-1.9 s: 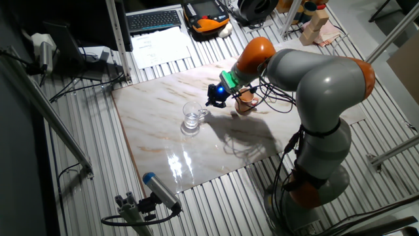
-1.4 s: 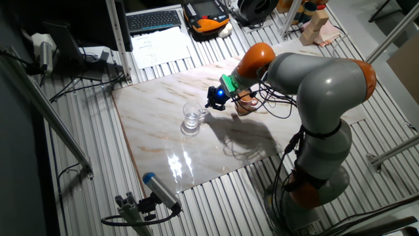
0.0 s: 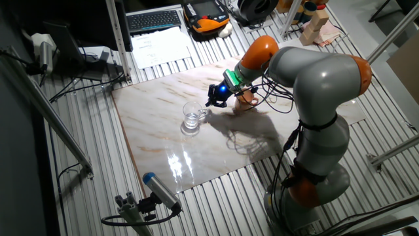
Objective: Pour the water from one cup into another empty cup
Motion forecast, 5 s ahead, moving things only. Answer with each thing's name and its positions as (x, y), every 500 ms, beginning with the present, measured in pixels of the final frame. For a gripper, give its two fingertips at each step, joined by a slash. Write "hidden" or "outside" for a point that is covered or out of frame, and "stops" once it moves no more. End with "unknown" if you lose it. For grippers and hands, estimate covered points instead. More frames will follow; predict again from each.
gripper: (207, 105)/(207, 105) (206, 105)/(206, 105) (206, 104)/(207, 106) (206, 104)/(207, 106) (205, 103)/(208, 108) (206, 105)/(208, 110) (206, 107)/(208, 112) stops

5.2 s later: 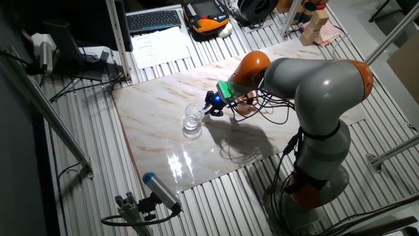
clear glass mug: (194, 117) (194, 116) (194, 115) (195, 113) (196, 110) (197, 108) (198, 106) (200, 102) (204, 99) (208, 97) (213, 95)
gripper: (204, 110)/(205, 113) (204, 109)/(206, 112) (204, 108)/(206, 111) (205, 105)/(206, 108) (206, 102)/(207, 105) (207, 100)/(208, 103) (208, 99)/(210, 102) (211, 94)/(213, 97) (214, 91)/(216, 94) (217, 90)/(219, 93) (223, 87)/(225, 90)

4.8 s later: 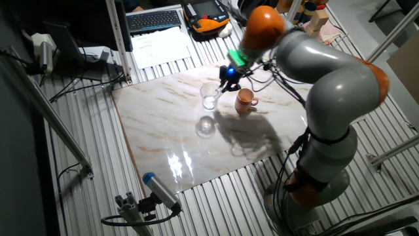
clear glass mug: (210, 95) (218, 94) (225, 92) (229, 91) (232, 90) (235, 88) stops
gripper: (221, 88)/(223, 91) (226, 87)/(229, 90) (233, 84)/(236, 87) (238, 82)/(241, 84) (241, 81)/(243, 83) stops

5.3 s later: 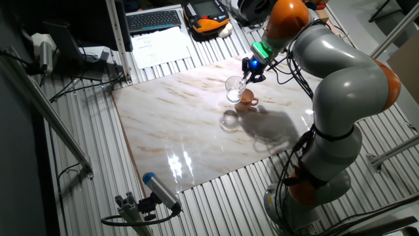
clear glass mug: (236, 88) (236, 88) (236, 88) (240, 85) (245, 81) (251, 79) (256, 77) (260, 77) (262, 77) (264, 78) (266, 78)
gripper: (243, 80)/(246, 83) (243, 80)/(246, 83) (244, 79)/(246, 82) (247, 76)/(250, 78) (252, 72)/(255, 75) (260, 69)/(262, 72) (264, 68)/(267, 71) (266, 68)/(269, 70) (268, 68)/(271, 70) (271, 68)/(273, 71) (272, 69)/(275, 71)

